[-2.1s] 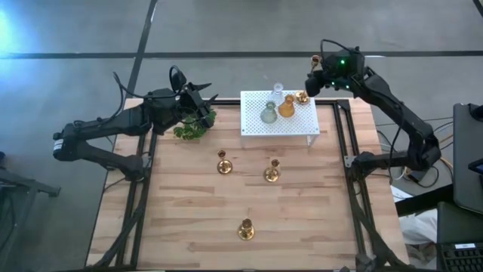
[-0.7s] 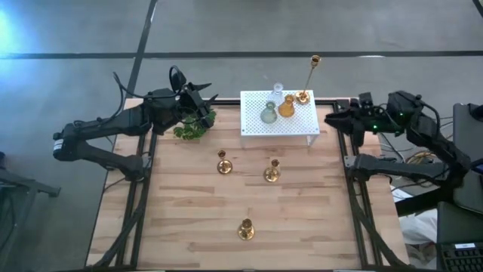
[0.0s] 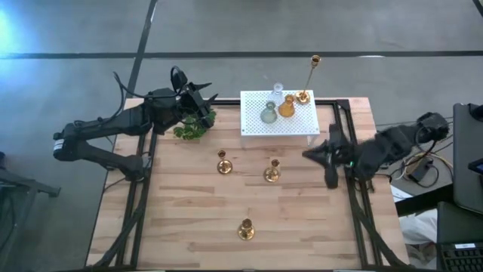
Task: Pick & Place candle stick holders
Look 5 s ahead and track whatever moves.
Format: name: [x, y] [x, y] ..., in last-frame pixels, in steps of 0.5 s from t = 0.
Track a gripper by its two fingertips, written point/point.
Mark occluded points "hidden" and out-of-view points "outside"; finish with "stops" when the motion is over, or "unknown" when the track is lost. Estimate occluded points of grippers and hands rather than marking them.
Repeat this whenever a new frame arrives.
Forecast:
tall gold candlestick holder: [246, 230] [246, 230] [246, 230] [246, 230] [247, 229] [247, 229] [254, 222] [261, 190] [253, 155] [240, 138] [232, 134]
robot's left gripper: [211, 83]/[217, 93] [211, 84]/[217, 94] [213, 85]/[219, 94] [213, 85]/[220, 94] [213, 86]/[220, 95] [213, 88]/[220, 96] [213, 93]/[219, 102] [225, 112]/[227, 121] [230, 127]/[229, 137] stops
robot's right gripper: [302, 154]/[302, 153] [293, 193]/[293, 193] [279, 216]/[279, 216] [256, 238]/[256, 230] [243, 230]/[244, 219] [241, 224]/[241, 223] [246, 219]/[246, 219] [257, 186]/[257, 186] [253, 139]/[253, 139] [235, 132]/[235, 131] [227, 122]/[227, 122]

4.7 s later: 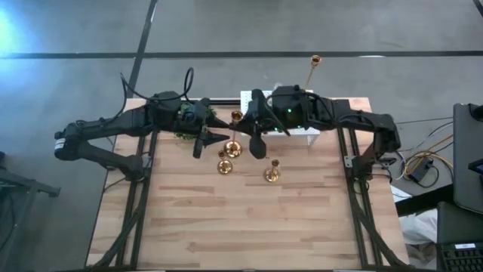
tall gold candlestick holder: [234, 136] [231, 133] [232, 134] [232, 134] [231, 131] [235, 114] [243, 91] [247, 82] [248, 81] stops
robot's left gripper: [230, 127]/[230, 136] [232, 125]/[231, 135] [241, 128]/[240, 136] [238, 129]/[238, 130] [237, 126]/[237, 127] [239, 110]/[239, 111] [246, 84]/[246, 85] [250, 78]/[250, 79] [257, 74]/[257, 74] [257, 72]/[258, 72] [254, 74]/[254, 74]
robot's right gripper: [231, 127]/[231, 127] [227, 123]/[227, 123] [227, 123]/[227, 123] [229, 124]/[229, 124] [239, 118]/[240, 113] [291, 107]/[296, 100] [314, 112]/[318, 109] [323, 117]/[325, 115] [327, 115]/[330, 113] stops

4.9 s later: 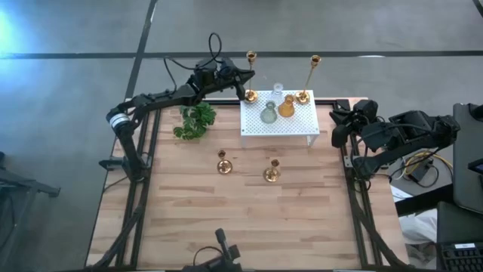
robot's left gripper: [254, 73]/[254, 74] [255, 76]/[255, 76] [254, 73]/[254, 74] [254, 75]/[255, 76] [254, 76]/[254, 77] [256, 77]/[256, 79] [255, 75]/[256, 78] [241, 73]/[244, 79] [224, 90]/[226, 96] [202, 110]/[204, 116] [210, 152]/[213, 159]

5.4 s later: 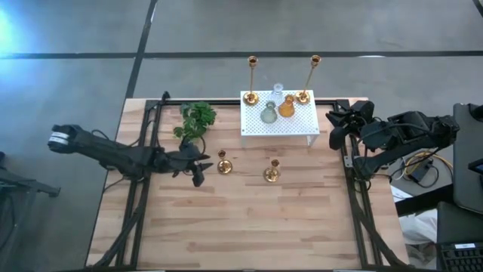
short gold candlestick holder: [224, 162] [224, 162] [224, 162] [225, 162] [233, 151] [244, 134] [256, 116] stops
robot's left gripper: [210, 158]/[212, 164] [210, 155]/[213, 162] [222, 158]/[224, 164] [226, 161]/[226, 162] [234, 154]/[234, 154] [244, 123]/[244, 123] [258, 114]/[258, 114] [256, 113]/[256, 114] [256, 115]/[257, 115] [255, 114]/[256, 117] [252, 110]/[253, 113]

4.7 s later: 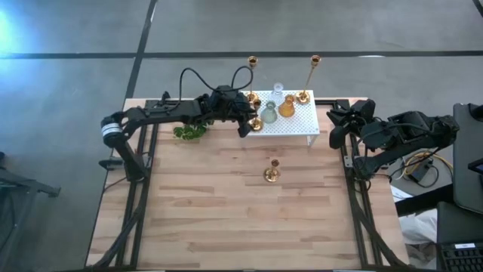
short gold candlestick holder: [272, 172] [272, 172] [272, 172] [272, 172] [272, 172] [272, 172] [283, 160] [297, 146] [310, 131] [314, 127] [310, 115]
robot's left gripper: [255, 112]/[257, 115] [251, 110]/[253, 113] [227, 121]/[229, 124] [207, 124]/[208, 127] [206, 127]/[207, 131] stops
robot's right gripper: [327, 113]/[329, 112] [327, 113]/[329, 112] [312, 143]/[313, 142] [295, 163]/[296, 163] [285, 175]/[288, 171] [270, 174]/[275, 168] [269, 168]/[270, 167] [283, 152]/[283, 152] [309, 128]/[309, 128] [312, 124]/[312, 124] [308, 112]/[308, 112]

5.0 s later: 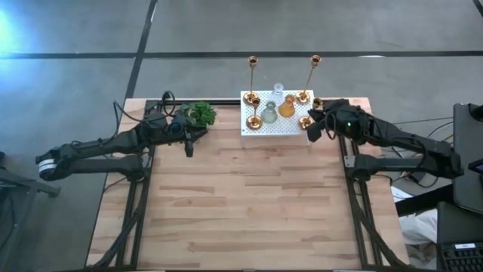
robot's right gripper: [308, 112]/[308, 112] [302, 112]/[302, 112] [304, 111]/[304, 111] [303, 112]/[304, 111] [301, 112]/[307, 107] [316, 124]/[324, 118] [331, 137]/[332, 136] [337, 157]/[337, 157] [321, 158]/[321, 158] [305, 153]/[305, 153] [305, 152]/[305, 152]

